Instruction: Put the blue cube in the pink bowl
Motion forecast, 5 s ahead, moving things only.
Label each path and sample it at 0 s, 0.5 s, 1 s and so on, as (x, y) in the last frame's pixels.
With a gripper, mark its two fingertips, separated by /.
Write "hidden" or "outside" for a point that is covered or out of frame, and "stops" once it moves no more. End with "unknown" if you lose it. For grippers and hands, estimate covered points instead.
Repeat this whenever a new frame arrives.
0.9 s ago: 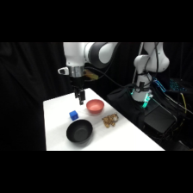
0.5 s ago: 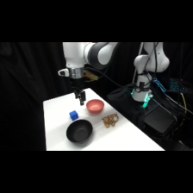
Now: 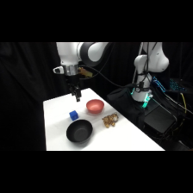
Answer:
blue cube: (74, 115) (74, 115) (74, 115) (74, 115) (74, 115) (74, 115) (74, 116) (74, 116) (74, 114) (73, 105) (70, 95)
black two-finger gripper: (78, 101)/(73, 94) (73, 99)/(68, 93) (71, 103)/(66, 97) (71, 107)/(67, 102) (73, 112)/(69, 106) (74, 116)/(72, 110) (75, 117)/(73, 112) (76, 117)/(74, 113) (76, 115)/(74, 112) (74, 106)/(72, 103) (72, 96)/(69, 93)

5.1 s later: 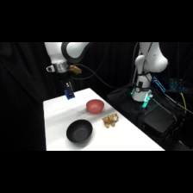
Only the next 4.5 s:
blue cube: (69, 94) (75, 93) (80, 92) (87, 91) (91, 95) (94, 101) (95, 106) (96, 107) stops
black two-finger gripper: (71, 94)/(69, 92) (77, 93)/(74, 91) (82, 92)/(79, 90) (89, 92)/(87, 89) (93, 96)/(91, 93) (94, 102)/(93, 99) (95, 106)/(94, 103) (95, 107)/(94, 102) (93, 103)/(93, 98) (92, 96)/(90, 91)

